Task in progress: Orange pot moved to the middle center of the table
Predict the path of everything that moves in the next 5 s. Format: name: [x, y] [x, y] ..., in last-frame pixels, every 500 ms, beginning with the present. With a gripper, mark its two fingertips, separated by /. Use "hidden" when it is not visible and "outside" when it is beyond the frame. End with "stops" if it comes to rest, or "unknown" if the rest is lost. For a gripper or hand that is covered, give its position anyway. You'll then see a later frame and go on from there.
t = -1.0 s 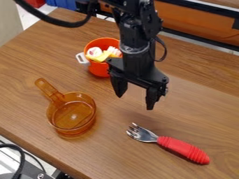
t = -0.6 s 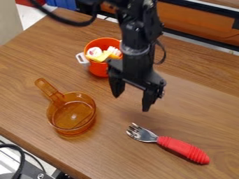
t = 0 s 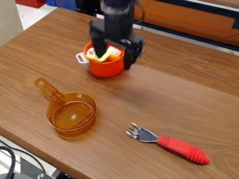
orange pot with toy food: [104, 58] [104, 58] [104, 58] [104, 58] [105, 58] [107, 59] [112, 56] [131, 61] [156, 88] [165, 97] [163, 95]
black robot gripper: [100, 58]/[127, 69] [103, 49]/[124, 60] [107, 53]/[127, 63] [111, 61]/[133, 72] [115, 68]/[134, 78] [117, 71]/[129, 78] [124, 68]/[130, 72] [146, 75]/[153, 79] [170, 104]/[178, 108] [179, 113]/[187, 118] [173, 103]/[188, 109]

